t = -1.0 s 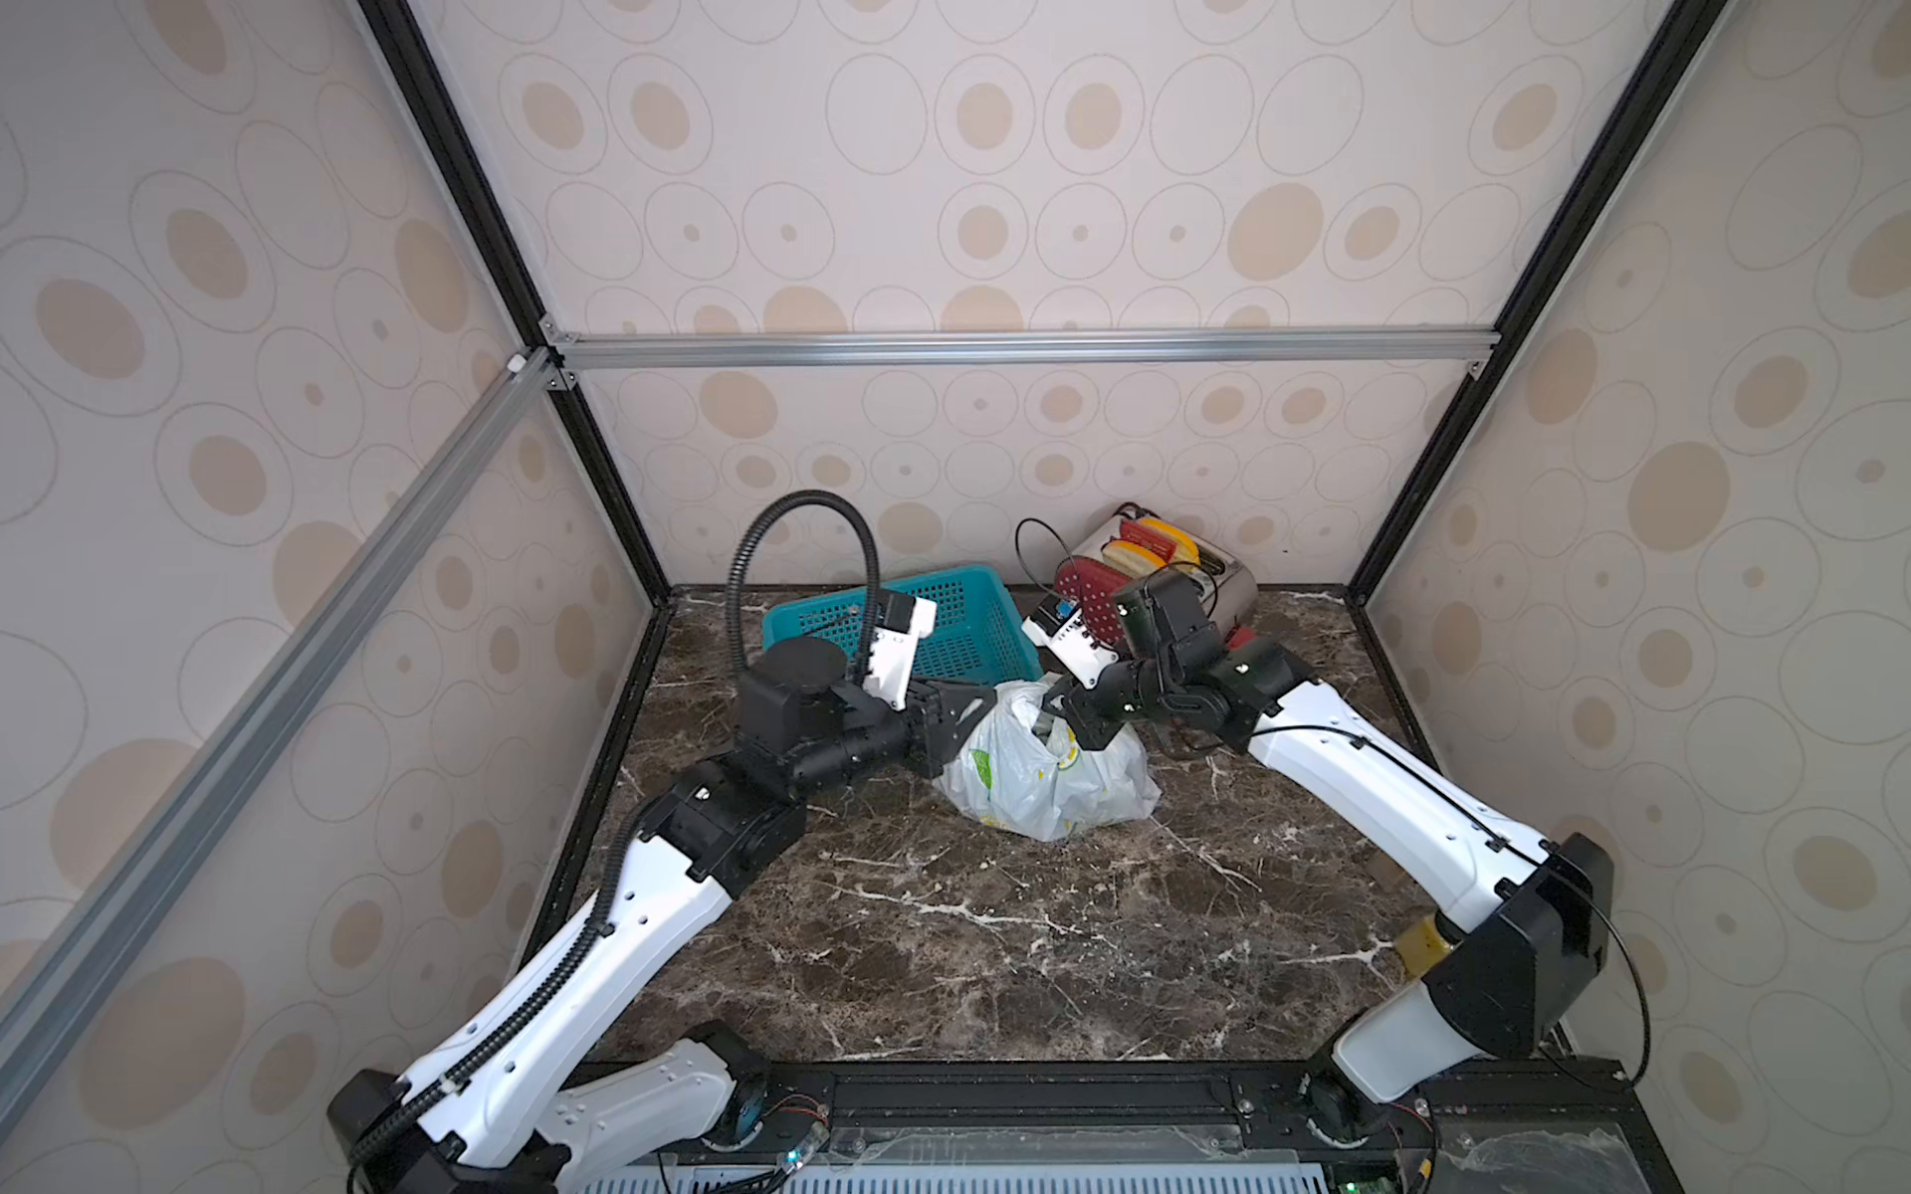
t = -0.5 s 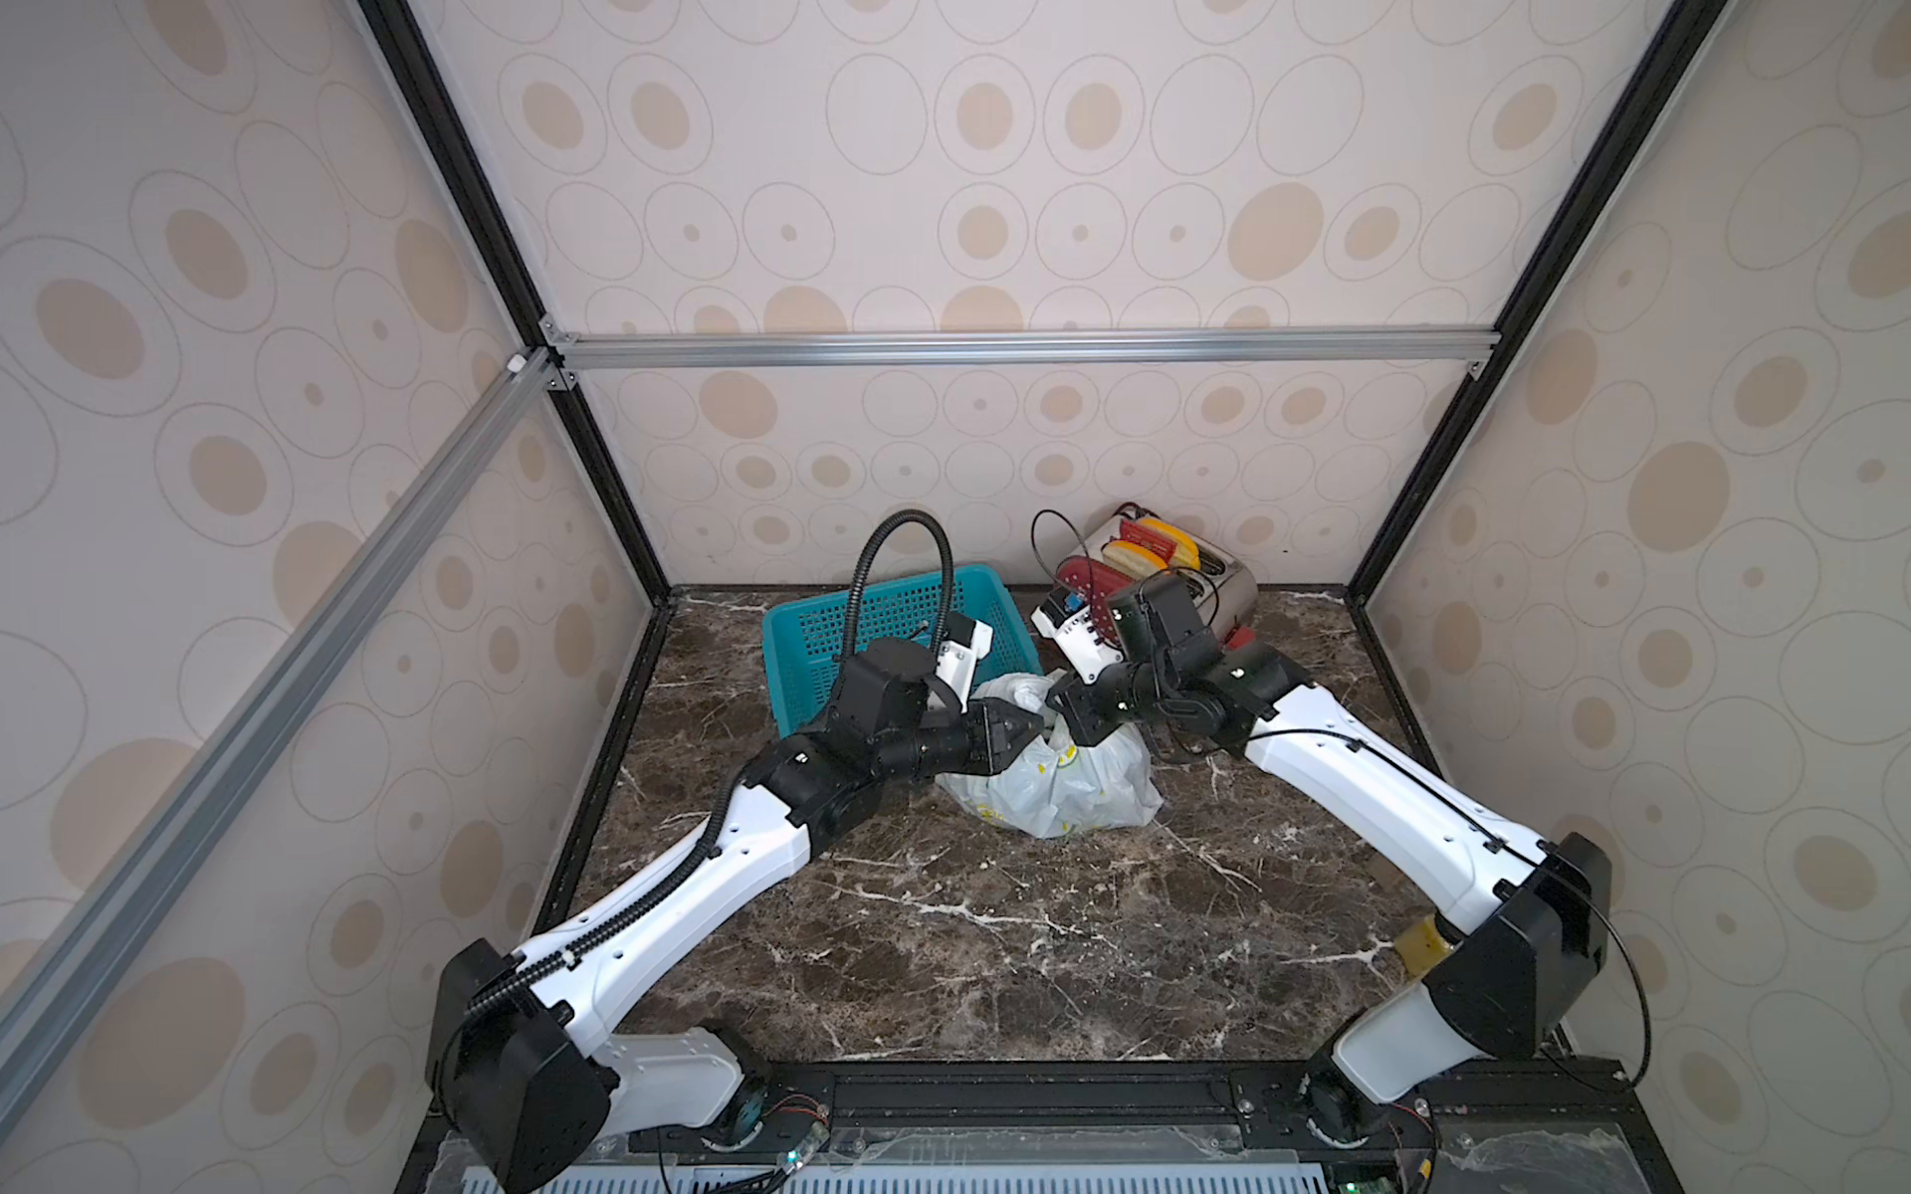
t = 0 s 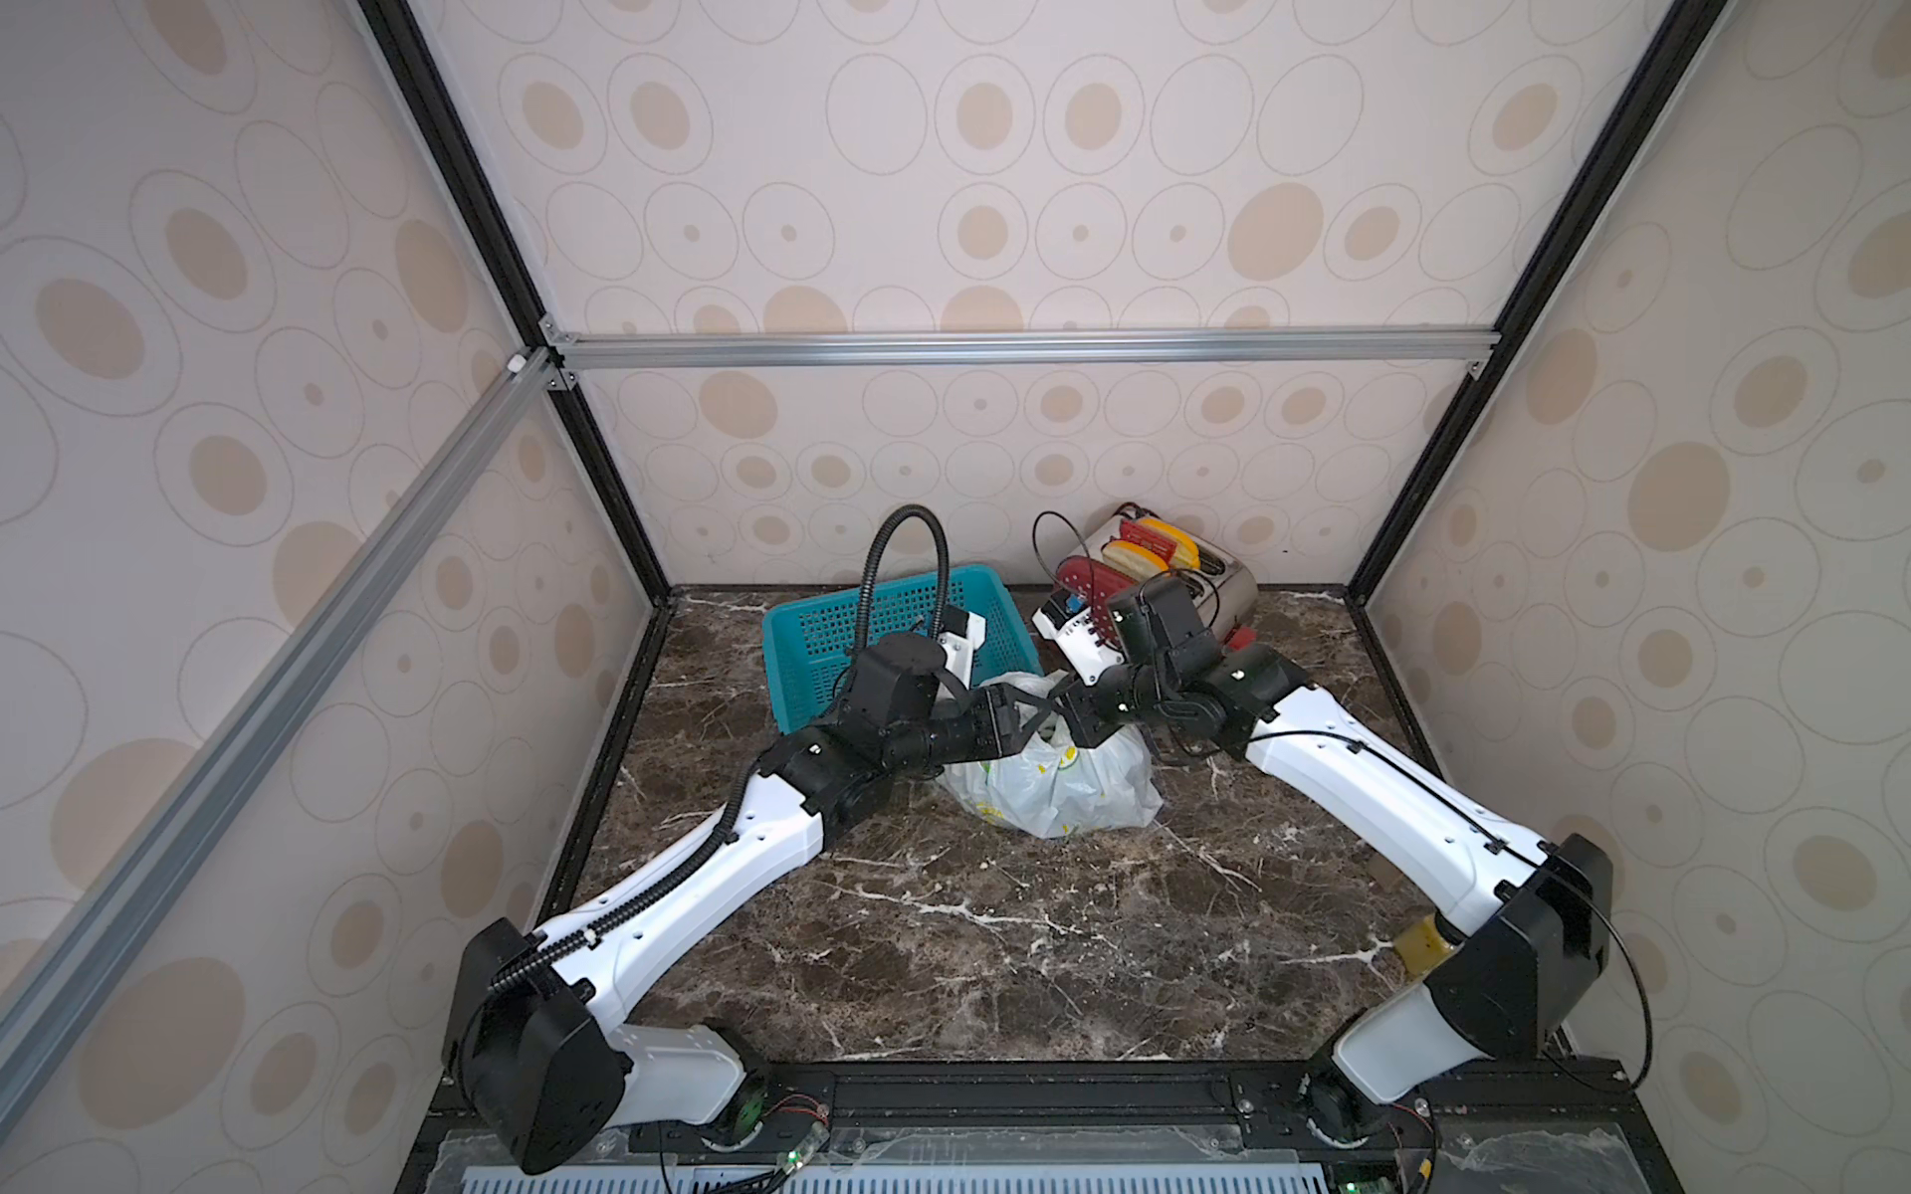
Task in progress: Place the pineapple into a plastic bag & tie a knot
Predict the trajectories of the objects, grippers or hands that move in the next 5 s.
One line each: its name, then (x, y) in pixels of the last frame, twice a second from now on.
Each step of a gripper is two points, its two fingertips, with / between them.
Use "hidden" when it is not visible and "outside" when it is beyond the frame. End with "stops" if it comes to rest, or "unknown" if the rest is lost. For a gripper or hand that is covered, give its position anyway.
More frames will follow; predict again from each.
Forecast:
left gripper: (1039, 725)/(1048, 701) (1038, 721)/(1046, 700) (1045, 716)/(1051, 696) (1045, 724)/(1048, 706) (1042, 717)/(1047, 700) (1040, 720)/(1043, 705) (1039, 722)/(1039, 710) (1042, 723)/(1042, 711) (1042, 725)/(1042, 713) (1035, 729)/(1035, 717) (994, 730)/(994, 719)
right gripper: (1054, 710)/(1051, 698) (1053, 714)/(1047, 702) (1048, 734)/(1039, 722) (1046, 711)/(1042, 699) (1048, 713)/(1042, 701) (1046, 712)/(1040, 700) (1045, 710)/(1039, 698) (1134, 687)/(1131, 665) (1114, 687)/(1099, 663) (1111, 679)/(1106, 666) (1144, 694)/(1142, 685)

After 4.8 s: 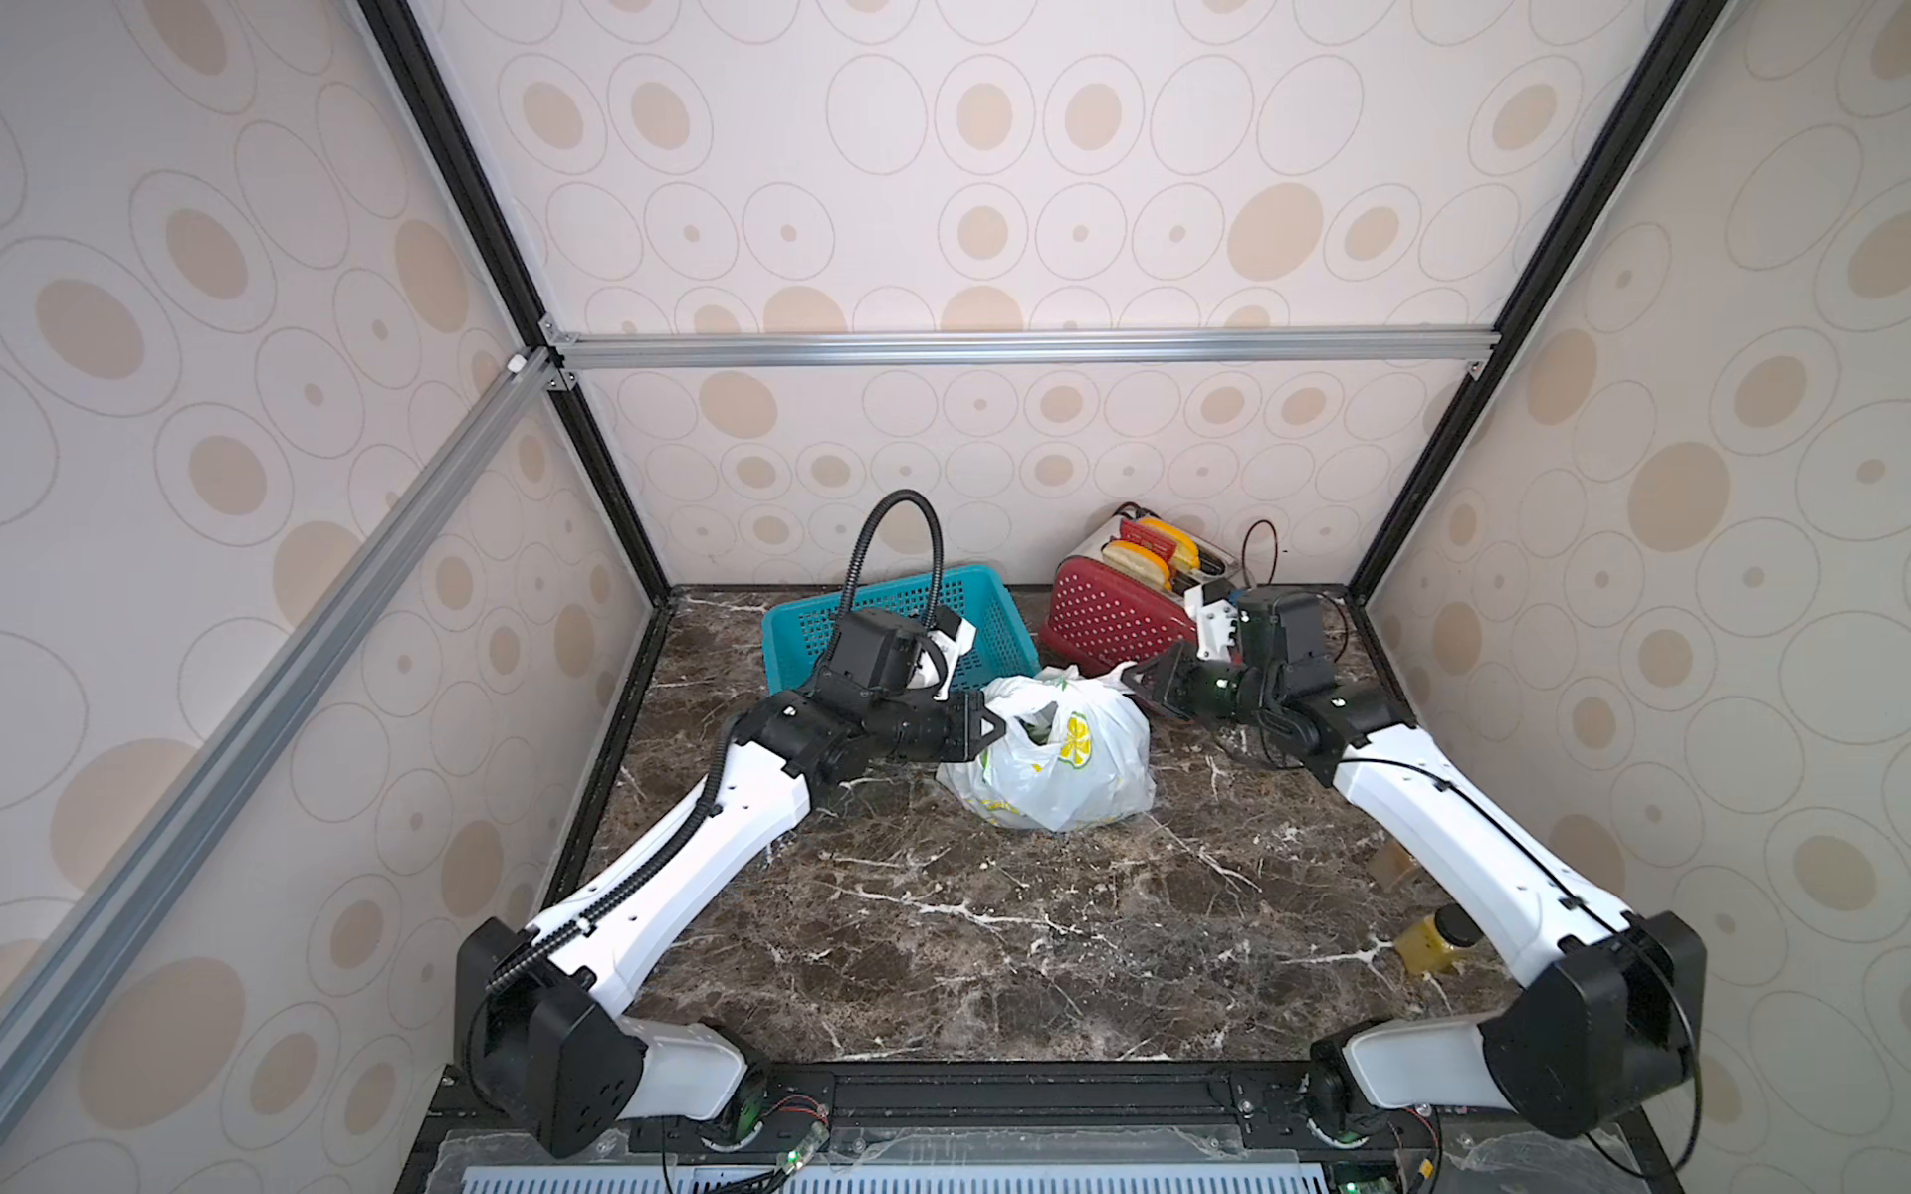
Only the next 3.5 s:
left gripper: (1006, 731)/(1006, 719) (976, 728)/(976, 719) (952, 752)/(950, 740) (964, 737)/(961, 725) (906, 772)/(902, 755) (845, 800)/(839, 782) (808, 797)/(802, 780) (806, 785)/(800, 767)
right gripper: (1129, 684)/(1126, 675) (1167, 710)/(1167, 701) (1188, 734)/(1188, 722) (1188, 716)/(1188, 707) (1213, 764)/(1213, 747) (1221, 812)/(1221, 791) (1244, 799)/(1244, 779) (1248, 794)/(1248, 773)

